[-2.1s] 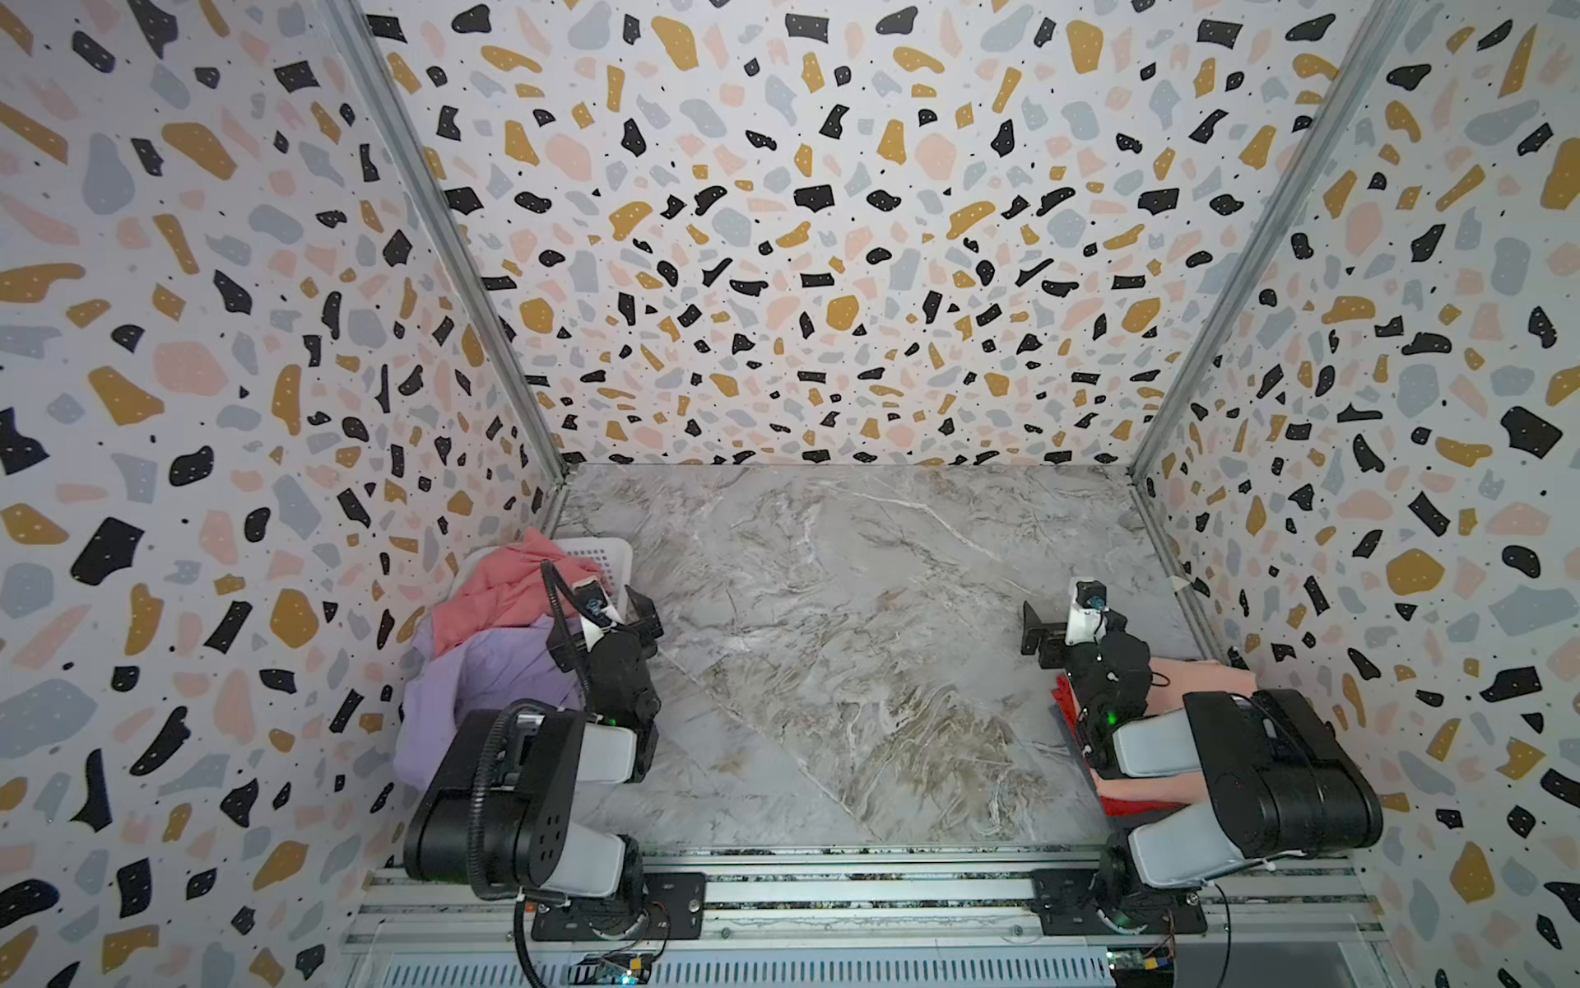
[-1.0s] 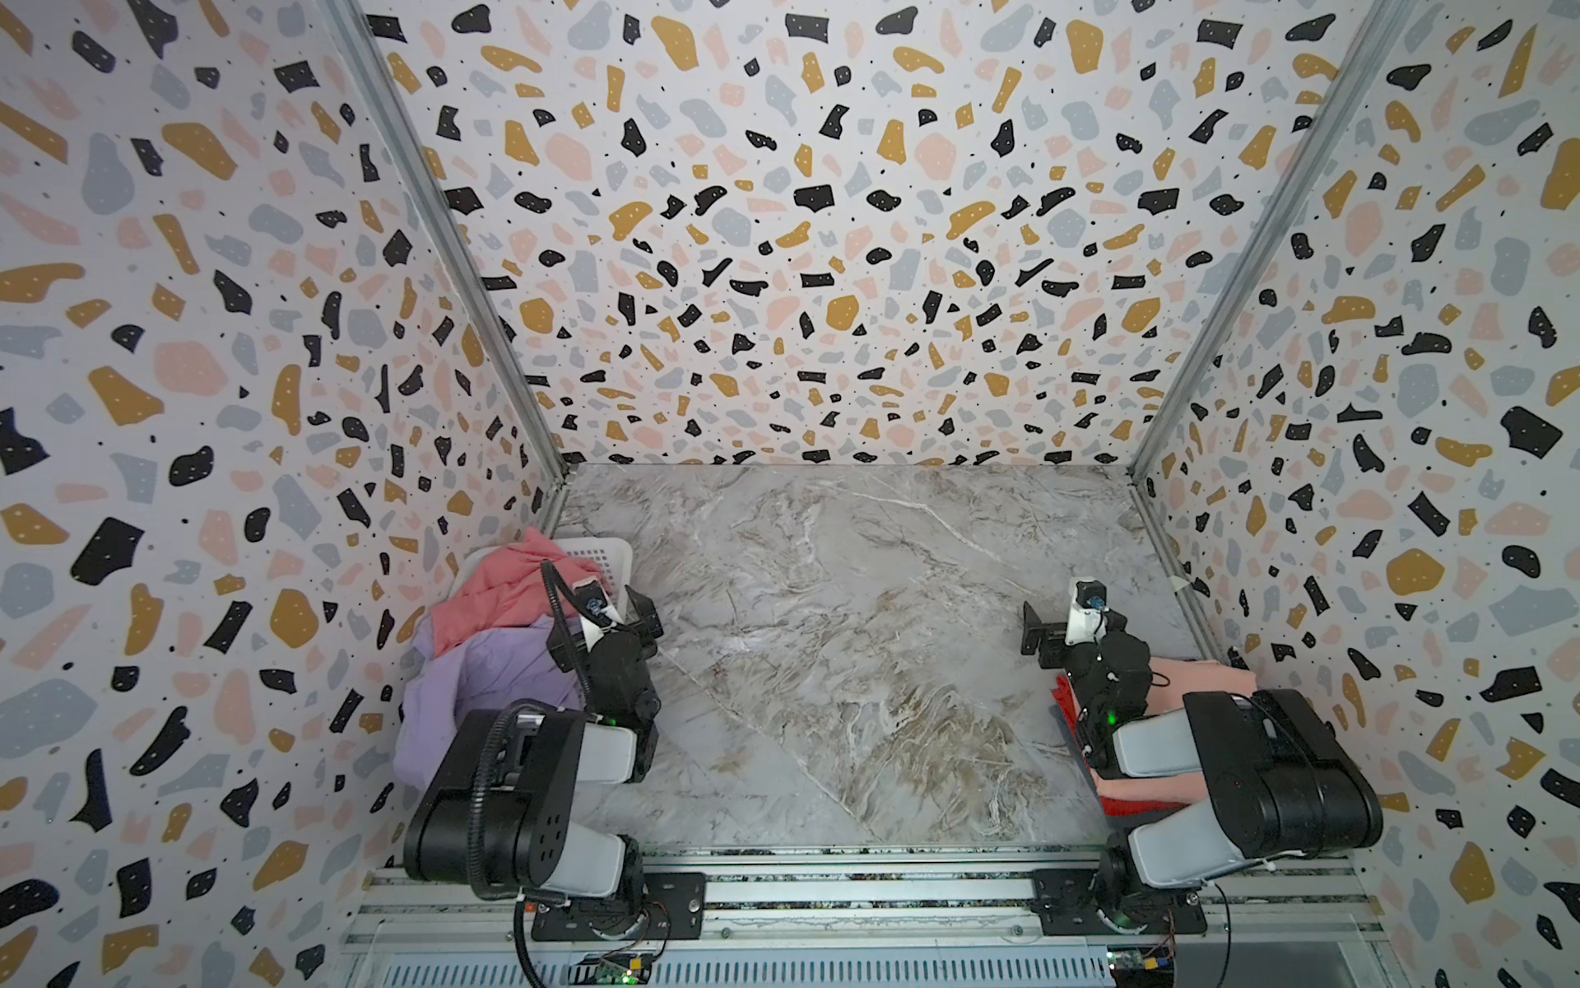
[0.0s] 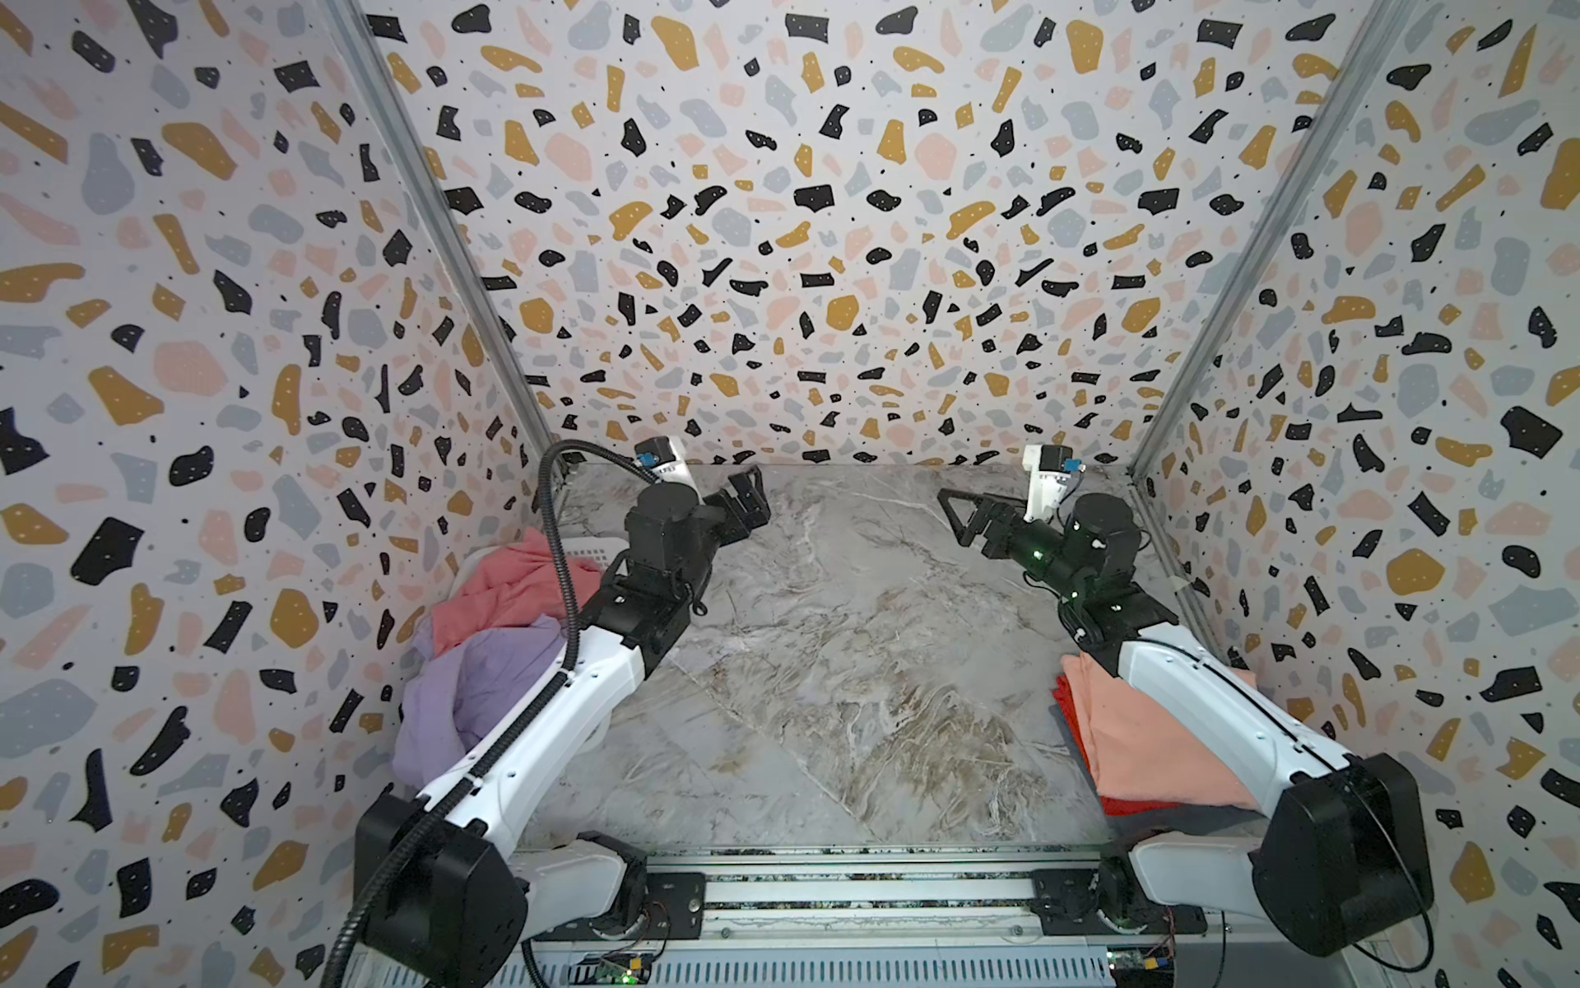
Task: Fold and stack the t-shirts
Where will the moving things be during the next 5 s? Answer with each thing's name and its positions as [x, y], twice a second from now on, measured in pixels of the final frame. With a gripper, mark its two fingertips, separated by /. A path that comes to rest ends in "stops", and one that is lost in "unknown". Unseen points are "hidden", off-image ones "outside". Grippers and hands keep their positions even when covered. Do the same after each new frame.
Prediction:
lavender t-shirt: [486, 694] [486, 694] [486, 694] [486, 694] [486, 686] [497, 607] [592, 417] [766, 351] [879, 431] [898, 414] [854, 437]
crumpled coral-pink t-shirt: [516, 588] [516, 588] [516, 588] [516, 588] [520, 585] [531, 585] [535, 608] [528, 633] stops
robot's left gripper: [693, 493]/[751, 469] [508, 541]/[565, 492] [403, 699]/[446, 640] [430, 736]/[465, 684] [461, 692]/[463, 690] [444, 498]/[445, 496] [482, 155]/[484, 154] [744, 167]/[744, 166] [911, 303]/[911, 302] [874, 232]/[874, 232] [883, 255]/[883, 254]
robot's right gripper: [947, 496]/[982, 500] [949, 497]/[987, 512] [965, 479]/[1006, 498] [958, 483]/[999, 502] [965, 488]/[1006, 509] [973, 485]/[1014, 507] [995, 489]/[1038, 511] [1019, 493]/[1064, 516] [1034, 500]/[1083, 523] [948, 517]/[997, 507] [889, 553]/[932, 528]

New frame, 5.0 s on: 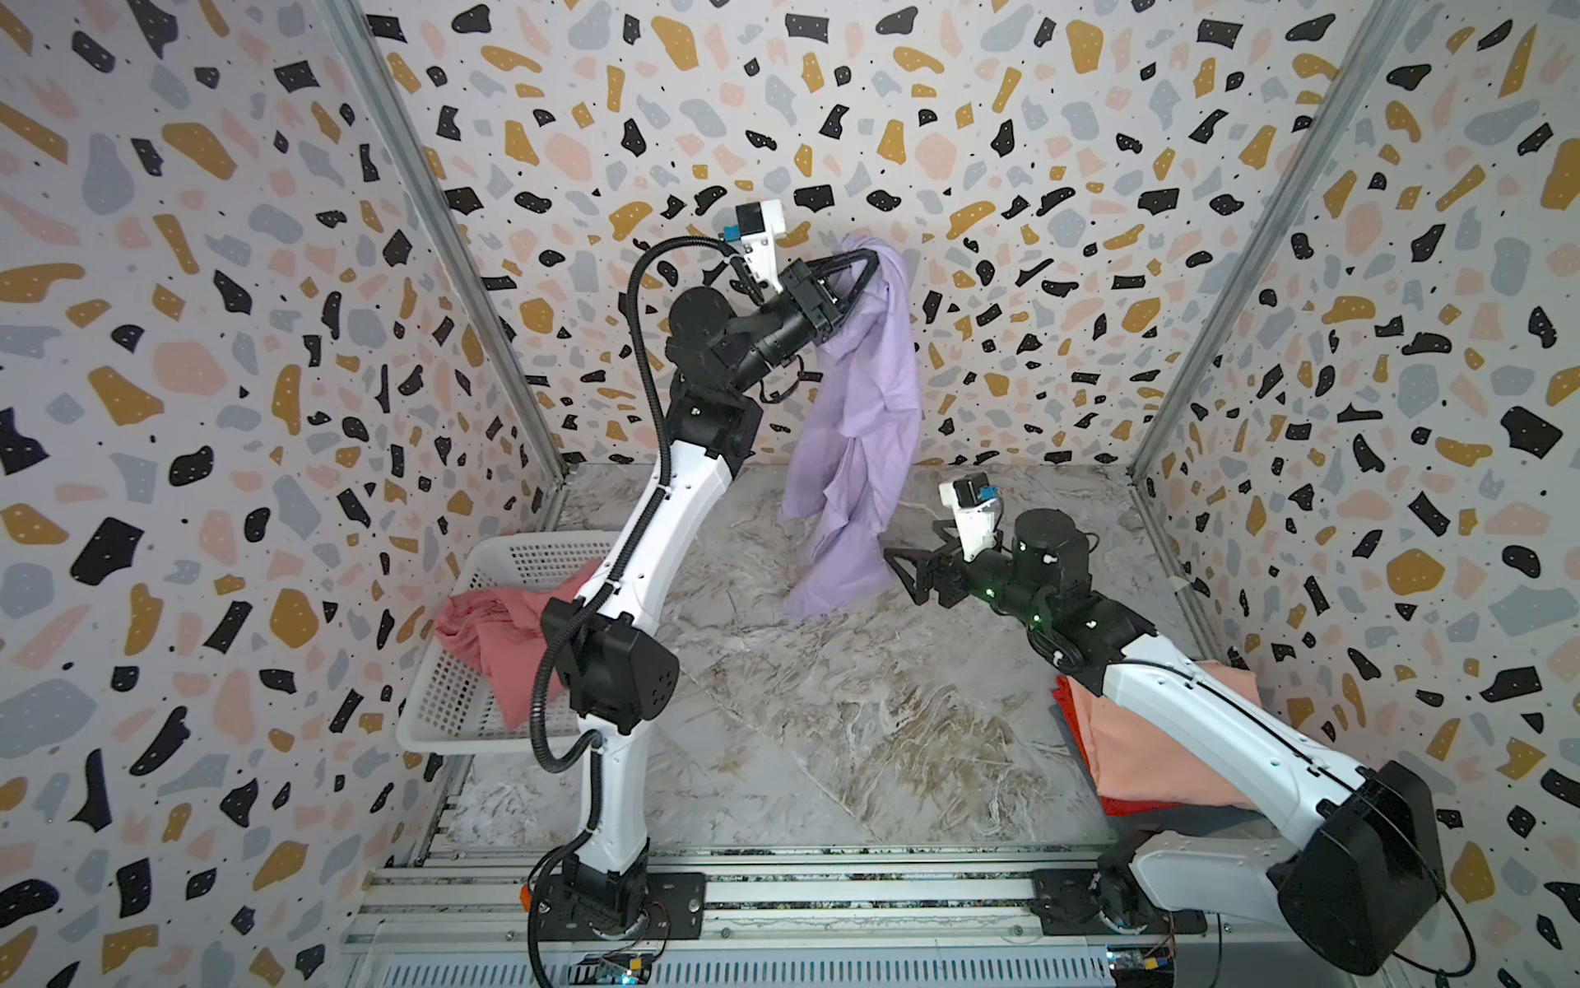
lavender t-shirt: [854, 437] [899, 388] [872, 437] [951, 437] [1006, 466] [947, 470] [827, 445] [891, 593] stops
robot's left gripper: [883, 255]/[883, 254] [882, 253]/[883, 252] [875, 249]/[875, 248] [830, 365]/[831, 364] [868, 472]/[871, 471] [792, 417]/[794, 417] [821, 222]/[822, 222] [868, 436]/[897, 421] [792, 584]/[827, 575] [800, 631]/[831, 622] [822, 633]/[824, 633]
robot's right gripper: [889, 553]/[932, 528] [912, 517]/[953, 502] [931, 497]/[931, 497] [1090, 396]/[1091, 396] [1165, 292]/[1166, 292] [1050, 352]/[1051, 351] [976, 522]/[978, 522] [988, 536]/[1011, 545] [877, 560]/[908, 548] [839, 581]/[869, 565] [845, 581]/[857, 575]

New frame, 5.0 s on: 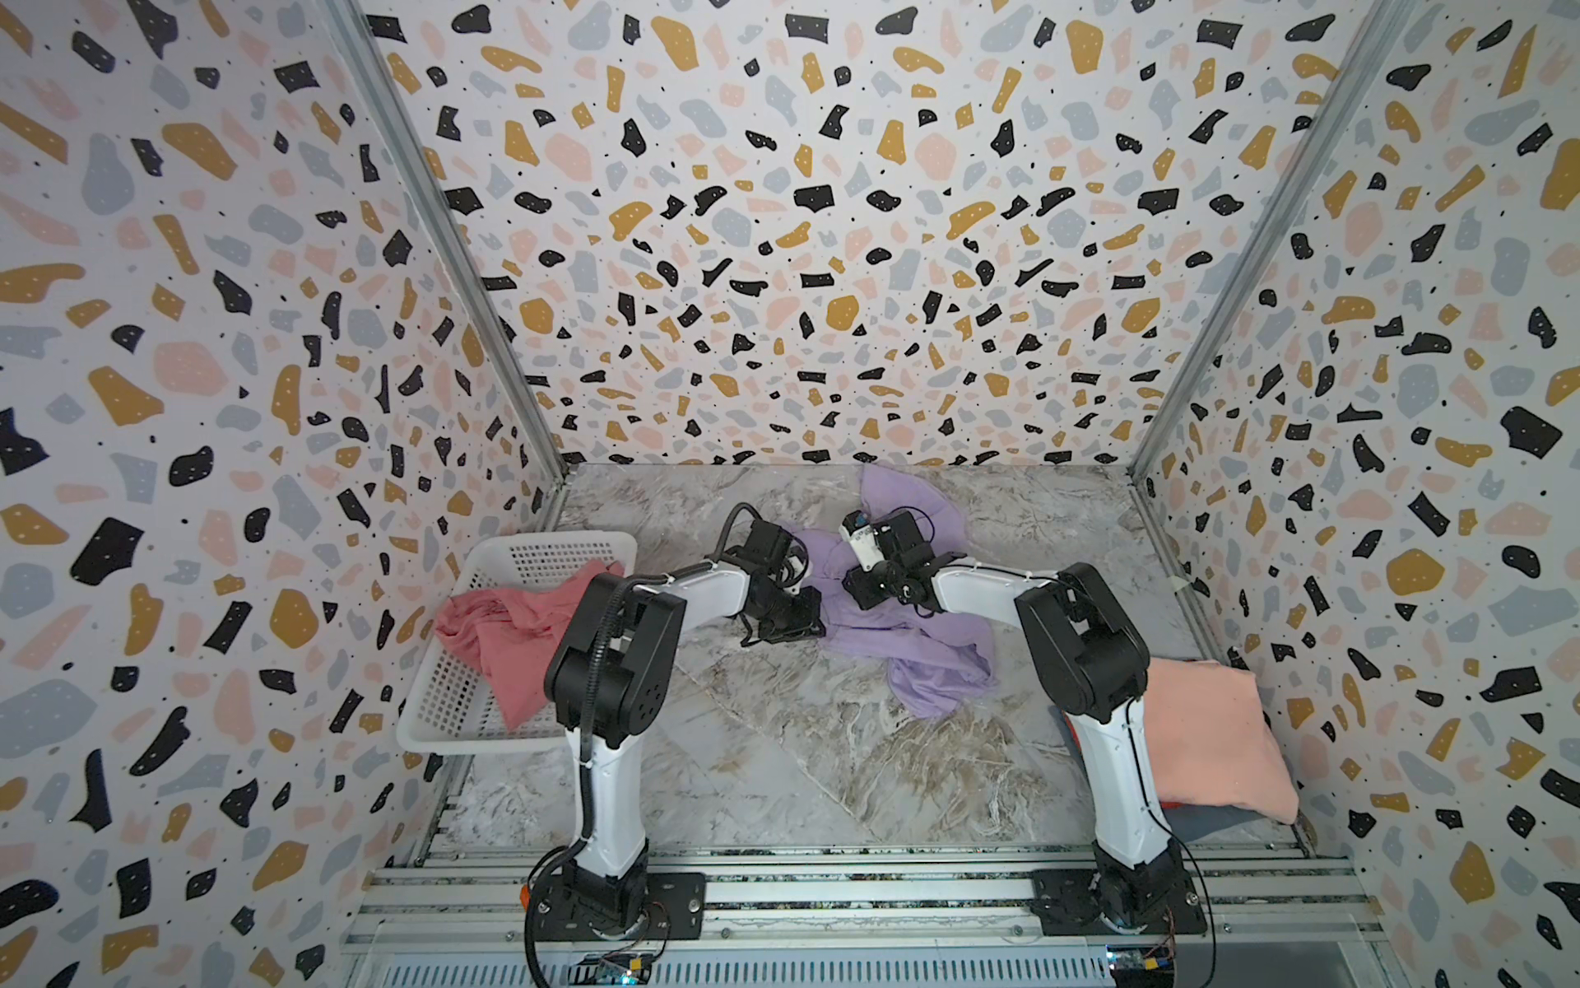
lavender t-shirt: [891, 593] [873, 594] [851, 596] [842, 600] [844, 599] [872, 586] [872, 588] [872, 588] [879, 581] [907, 521] [918, 468]
robot's left gripper: [822, 633]/[824, 633] [792, 599]/[794, 598] [764, 566]/[765, 566] [765, 571]/[766, 570] [764, 569]/[765, 568] [760, 527]/[762, 526] [717, 559]/[755, 542] [725, 676]/[771, 664] [770, 660]/[771, 660] [670, 417]/[672, 417] [555, 286]/[558, 286]
robot's right gripper: [845, 581]/[857, 575] [901, 534]/[902, 533] [985, 535]/[1008, 542] [930, 554]/[964, 551] [933, 559]/[949, 553] [1034, 563]/[1035, 564] [1030, 578]/[1031, 578] [1024, 573]/[1025, 573] [1034, 561]/[1034, 561] [1140, 387]/[1140, 387] [1263, 281]/[1264, 281]

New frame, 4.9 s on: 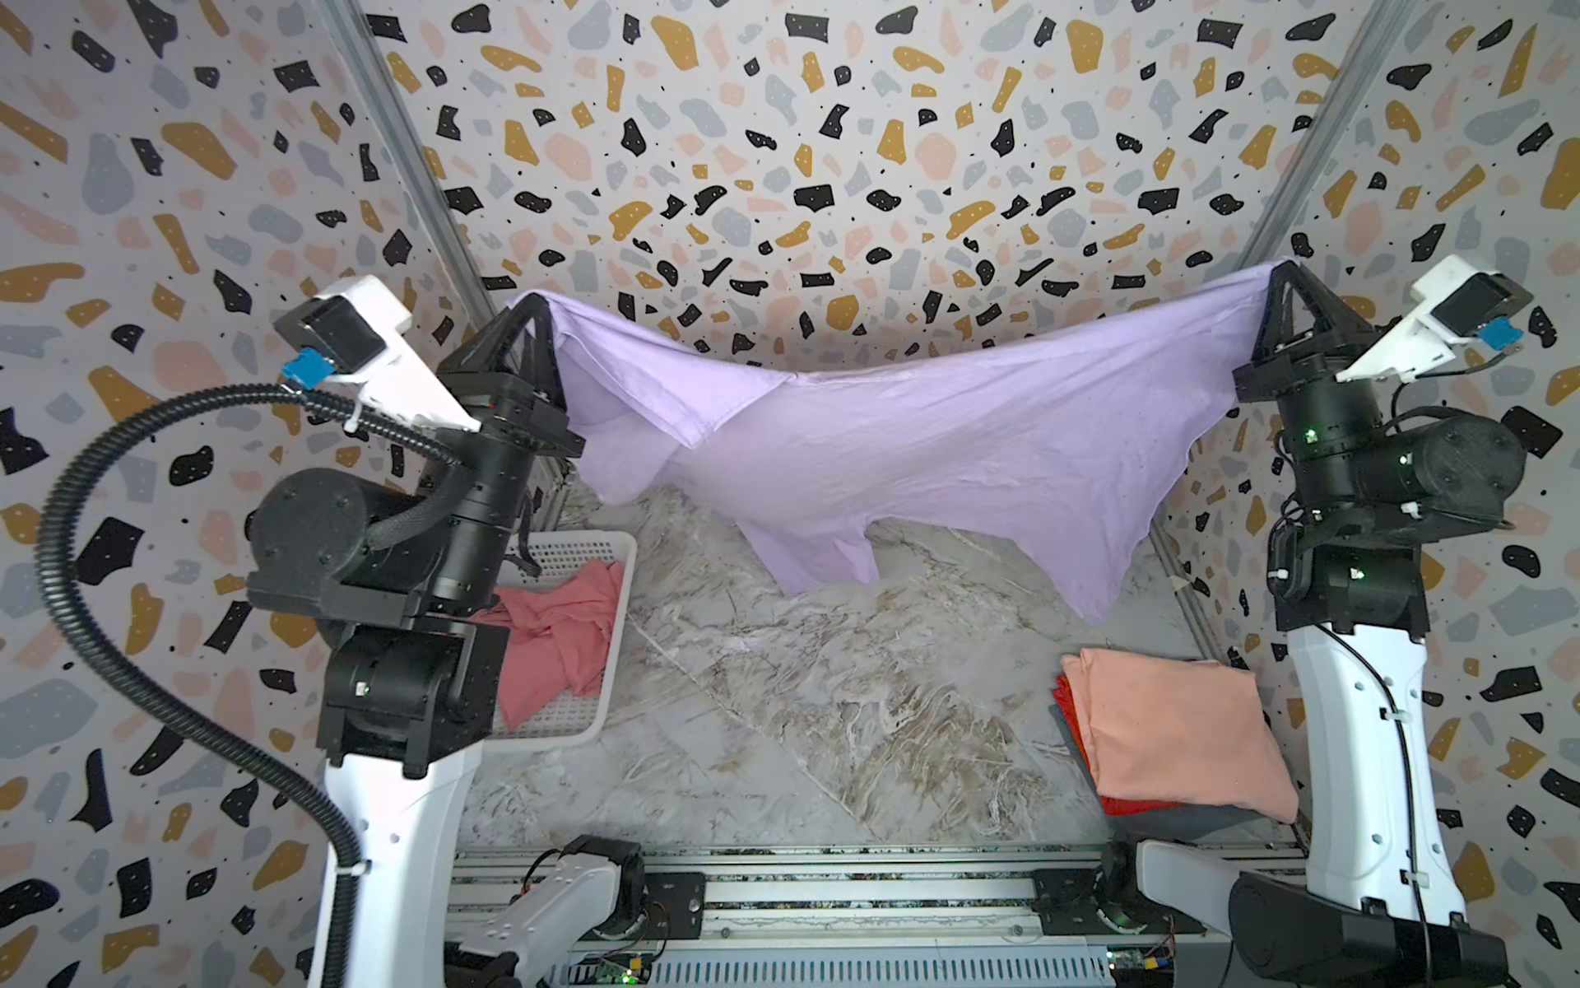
lavender t-shirt: [918, 447] [907, 504] [858, 414] [845, 511] [817, 572] [817, 578] [820, 582] [832, 600] [831, 603] [825, 617] [825, 635]
robot's left gripper: [542, 297]/[545, 297] [682, 287]/[684, 287] [616, 240]/[618, 239] [626, 611]/[651, 575] [686, 553]/[721, 520] [726, 575]/[769, 548] [717, 599]/[765, 581] [716, 625]/[765, 611] [737, 552]/[781, 537] [730, 579]/[777, 566] [717, 603]/[765, 594]
robot's right gripper: [1271, 284]/[1271, 284] [1131, 304]/[1131, 304] [1153, 281]/[1154, 281] [1067, 541]/[1086, 553] [1000, 493]/[1021, 504] [925, 519]/[943, 527] [940, 569]/[961, 576] [978, 603]/[1002, 612] [946, 499]/[966, 505] [950, 578]/[970, 585] [956, 616]/[978, 622]

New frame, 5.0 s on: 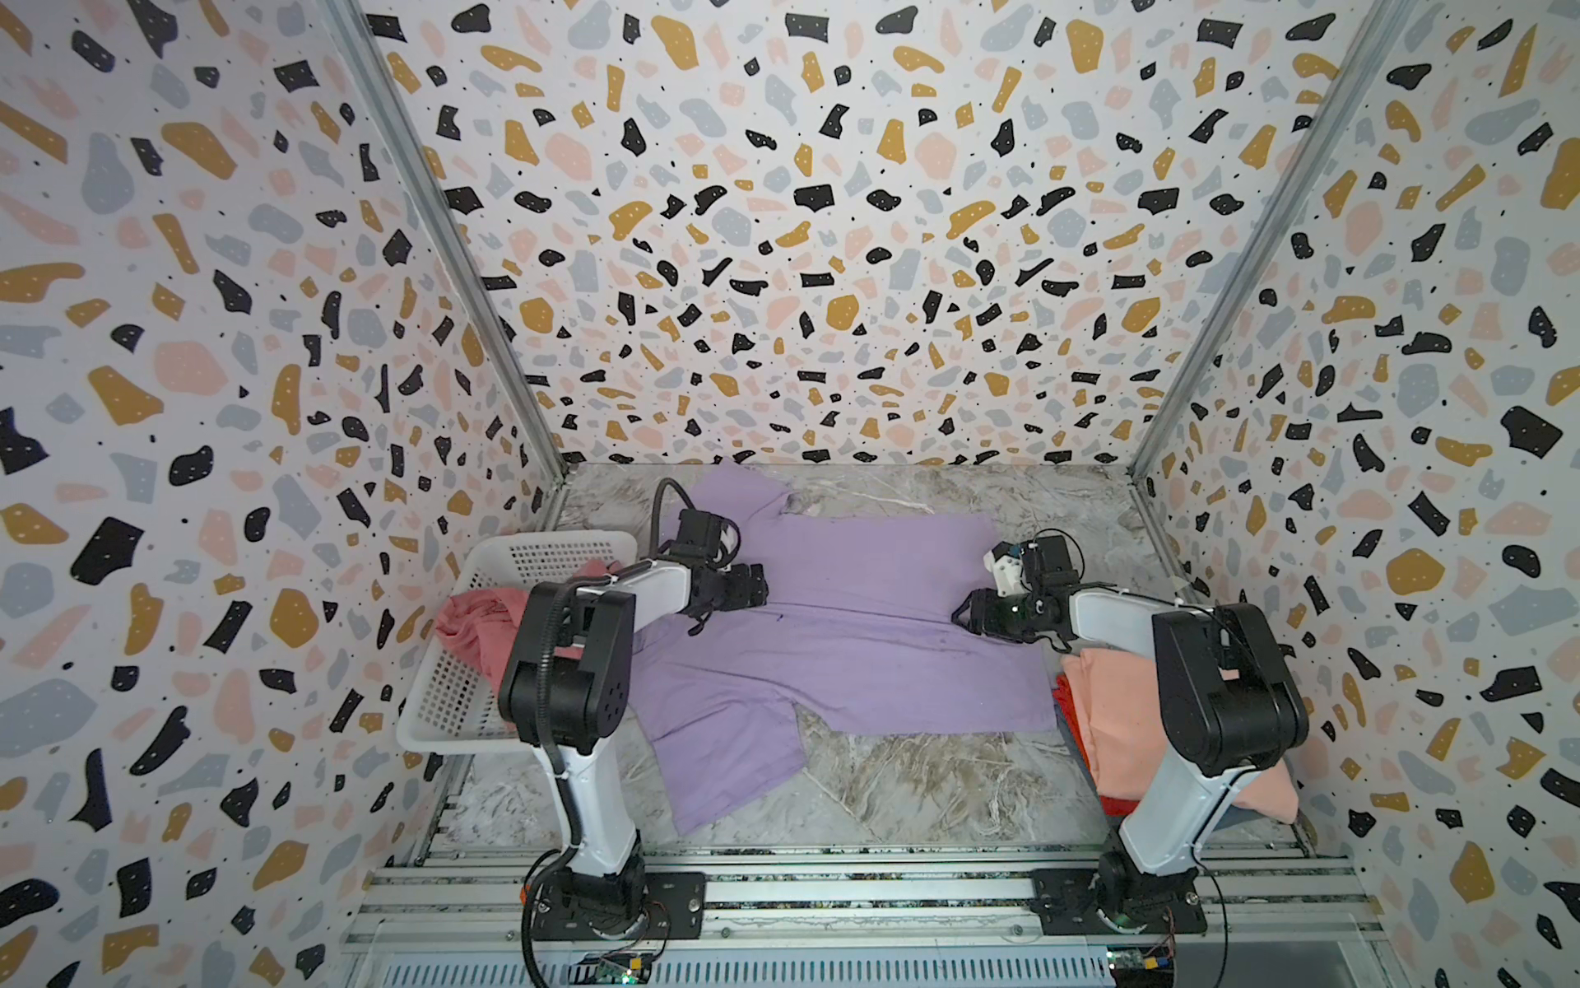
robot's left gripper: [717, 603]/[765, 594] [717, 552]/[764, 542] [722, 536]/[766, 523] [731, 566]/[776, 555] [726, 493]/[771, 483] [711, 506]/[753, 496] [707, 494]/[736, 484] [715, 498]/[716, 498] [719, 502]/[720, 502] [730, 484]/[731, 483] [715, 433]/[716, 432]
robot's right gripper: [956, 616]/[978, 622] [954, 544]/[979, 549] [928, 528]/[950, 534] [972, 572]/[996, 580] [979, 502]/[1009, 512] [981, 518]/[1012, 531] [976, 538]/[1008, 551] [986, 532]/[1019, 545] [993, 548]/[1005, 553] [996, 518]/[997, 518] [1014, 462]/[1014, 462]

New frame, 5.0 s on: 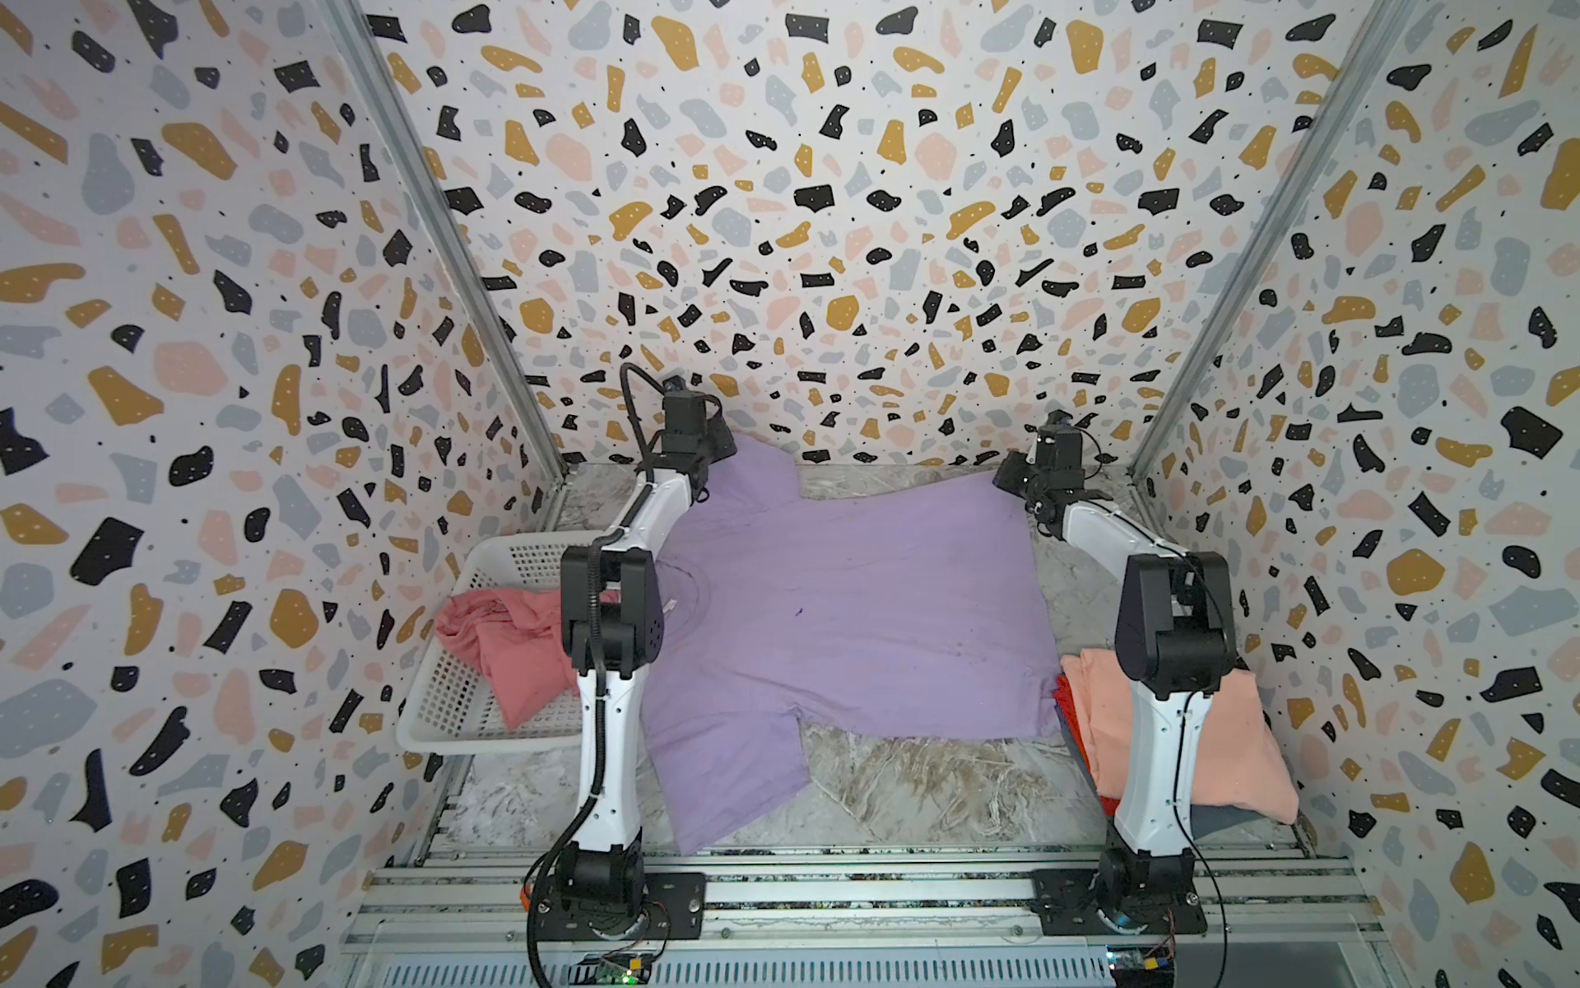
lavender t-shirt: [827, 627] [827, 627] [827, 643] [825, 658] stops
robot's left gripper: [715, 433]/[716, 432] [702, 432]/[703, 431] [679, 485]/[680, 484] [675, 552]/[676, 551] [676, 570]/[677, 569] [659, 579]/[691, 563] [741, 559]/[766, 551] [754, 567]/[770, 564] [758, 568]/[760, 568] [773, 581]/[775, 581] [761, 575]/[790, 571]
robot's right gripper: [1014, 462]/[1014, 462] [1022, 459]/[1022, 459] [1028, 483]/[1029, 484] [1026, 542]/[1026, 542] [1023, 554]/[1024, 554] [1030, 527]/[1058, 538] [960, 571]/[984, 579] [971, 572]/[996, 580] [992, 569]/[1009, 574] stops

